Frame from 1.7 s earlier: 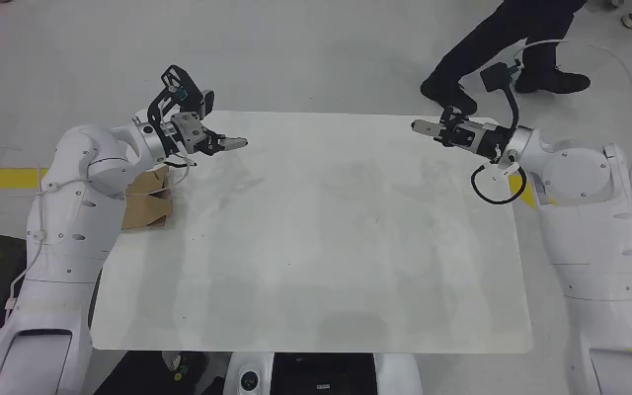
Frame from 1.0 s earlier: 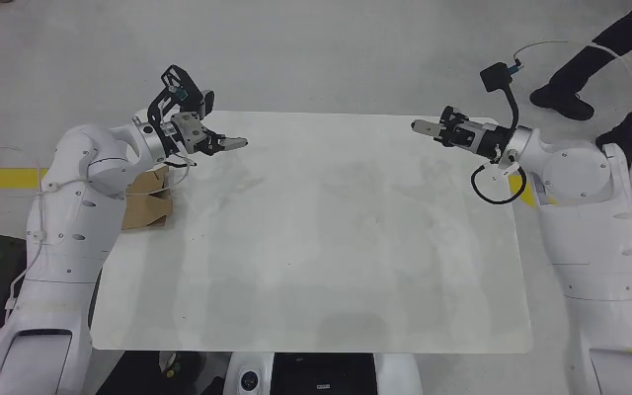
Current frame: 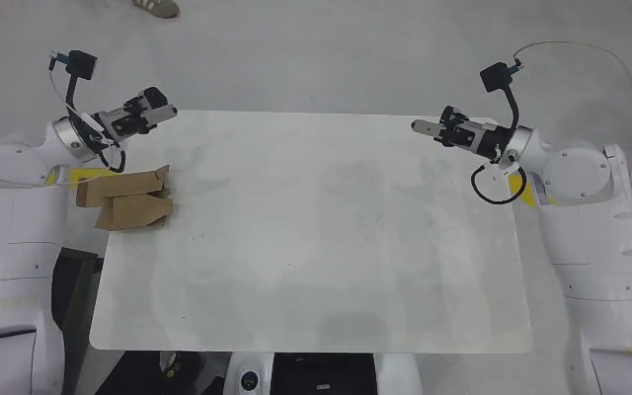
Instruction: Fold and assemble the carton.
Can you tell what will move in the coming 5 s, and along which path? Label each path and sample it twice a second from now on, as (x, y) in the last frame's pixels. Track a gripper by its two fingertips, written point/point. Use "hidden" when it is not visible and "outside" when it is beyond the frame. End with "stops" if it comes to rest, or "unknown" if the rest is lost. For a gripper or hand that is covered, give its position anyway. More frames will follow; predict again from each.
brown cardboard carton: (130, 197) (130, 197) (130, 197) (130, 197) (132, 197) (133, 196) (132, 192) (111, 167) (117, 117) (184, 115) (247, 159)
robot's left gripper: (164, 99)/(174, 111) (107, 105)/(96, 98) (53, 133)/(29, 112) (46, 175)/(23, 148) (85, 197)/(78, 169) (100, 199)/(97, 173) (101, 180)/(101, 179) (68, 148)/(67, 148) (60, 77)/(60, 76) (158, 53)/(158, 53) (252, 118)/(252, 118)

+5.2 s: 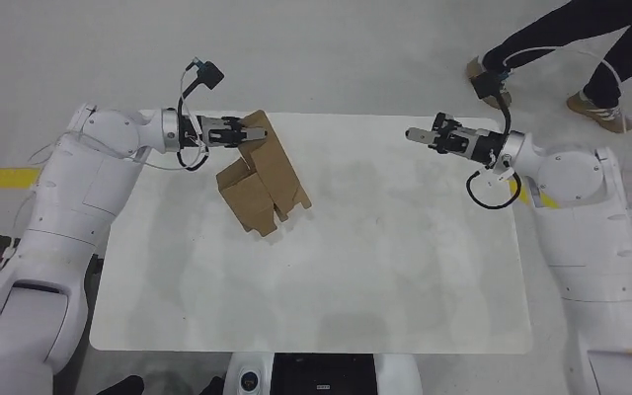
brown cardboard carton: (264, 179) (276, 196) (286, 201) (289, 193) (293, 197) (293, 194) (299, 179) (316, 148) (322, 146) (329, 144) (336, 153)
robot's left gripper: (267, 132)/(267, 132) (289, 152)/(289, 152) (300, 155)/(300, 155) (299, 144)/(299, 144) (303, 149)/(303, 149) (305, 148)/(305, 149) (264, 110)/(259, 121) (254, 126)/(249, 138) (256, 127)/(253, 138) (290, 160)/(295, 169) (304, 167)/(306, 162)
robot's right gripper: (407, 134)/(428, 124) (365, 168)/(374, 152) (321, 191)/(328, 166) (307, 201)/(308, 175) (297, 198)/(296, 186) (292, 193)/(292, 193) (302, 169)/(302, 169) (323, 138)/(323, 138) (325, 135)/(325, 135) (335, 136)/(335, 137) (342, 146)/(342, 146)

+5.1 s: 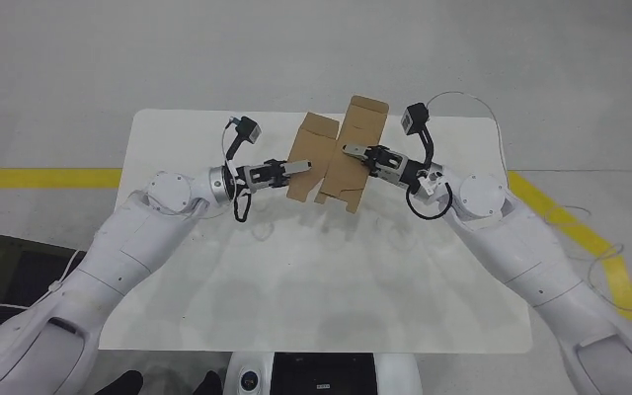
brown cardboard carton: (337, 155) (339, 155) (316, 170) (314, 185) (312, 199) (311, 199) (309, 197) (310, 185) (309, 166) (312, 158) (315, 160)
robot's left gripper: (309, 169)/(309, 164) (311, 166)/(311, 166) (288, 174)/(288, 174) (285, 194)/(285, 194) (285, 199)/(285, 199) (285, 199)/(285, 199) (283, 198)/(283, 198) (275, 191)/(266, 174) (279, 168)/(258, 141) (273, 162)/(250, 131) (268, 158)/(243, 129)
robot's right gripper: (343, 147)/(343, 147) (346, 146)/(346, 149) (375, 139)/(366, 158) (366, 156)/(358, 174) (350, 175)/(346, 184) (341, 182)/(340, 184) (341, 179)/(341, 180) (343, 172)/(343, 173) (341, 152)/(341, 152) (347, 149)/(347, 149) (349, 152)/(349, 153)

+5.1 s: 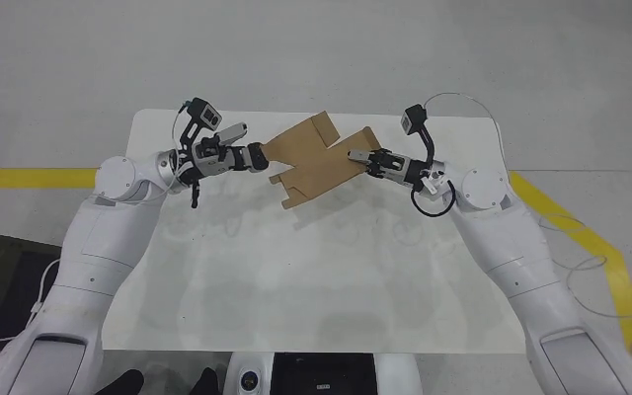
brown cardboard carton: (316, 160) (312, 162) (311, 163) (311, 164) (311, 165) (311, 165) (289, 171) (301, 197) (306, 198) stops
robot's left gripper: (268, 156)/(244, 126) (274, 154)/(257, 124) (277, 150)/(273, 133) (276, 154)/(276, 148) (279, 161)/(280, 155) (281, 160)/(281, 159) (278, 161)/(278, 161) (287, 190)/(287, 190) stops
robot's right gripper: (348, 153)/(348, 154) (343, 154)/(343, 155) (342, 156)/(342, 156) (342, 156)/(342, 157) (342, 156)/(342, 156) (342, 156)/(342, 156) (378, 140)/(380, 154) (343, 175)/(342, 176) (326, 185)/(326, 184) (317, 187)/(318, 188) (320, 181)/(319, 182)

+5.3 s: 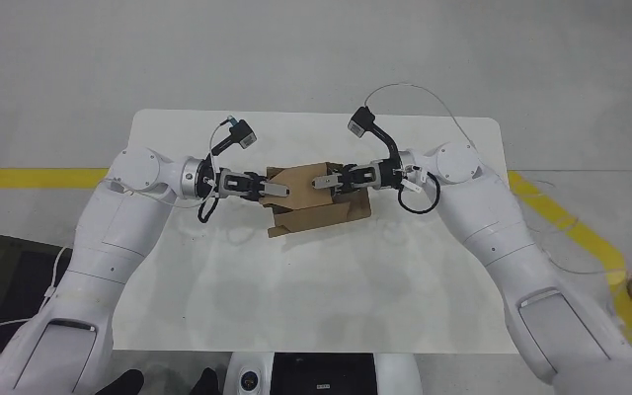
robot's left gripper: (290, 193)/(290, 192) (291, 194)/(291, 194) (290, 194)/(290, 193) (283, 197)/(273, 186) (283, 199)/(267, 186) (291, 196)/(275, 182) (294, 193)/(283, 182) (285, 183)/(268, 164) (282, 181)/(271, 163) (286, 186)/(276, 171) (283, 182)/(273, 169)
robot's right gripper: (313, 184)/(313, 185) (306, 187)/(306, 188) (306, 187)/(306, 187) (308, 183)/(308, 183) (308, 176)/(308, 176) (299, 183)/(299, 183) (295, 187)/(295, 187) (306, 177)/(306, 177) (301, 205)/(302, 205) (295, 212)/(296, 212) (307, 183)/(307, 183)

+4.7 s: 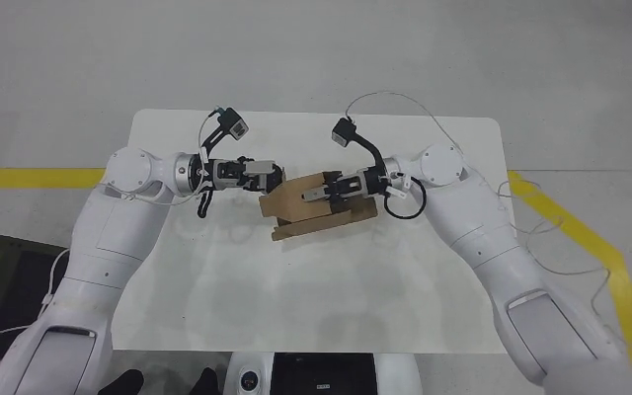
brown cardboard carton: (313, 203) (315, 184) (316, 166) (309, 162) (312, 161) (324, 162) (335, 164) (346, 172) (353, 179) (347, 178) (341, 178)
robot's left gripper: (283, 181)/(273, 166) (286, 187)/(277, 176) (289, 197)/(280, 188) (294, 202)/(285, 193) (294, 198)/(285, 187) (292, 195)/(283, 184) (284, 189)/(273, 176) (280, 177)/(284, 169) (290, 183)/(304, 183) (297, 184)/(311, 187) (296, 183)/(310, 185)
robot's right gripper: (302, 197)/(302, 197) (305, 176)/(305, 176) (312, 155)/(312, 155) (301, 152)/(301, 152) (289, 157)/(289, 157) (291, 158)/(291, 158) (333, 157)/(333, 157) (352, 170)/(352, 170) (352, 172)/(352, 172) (340, 173)/(340, 173) (329, 185)/(329, 185)

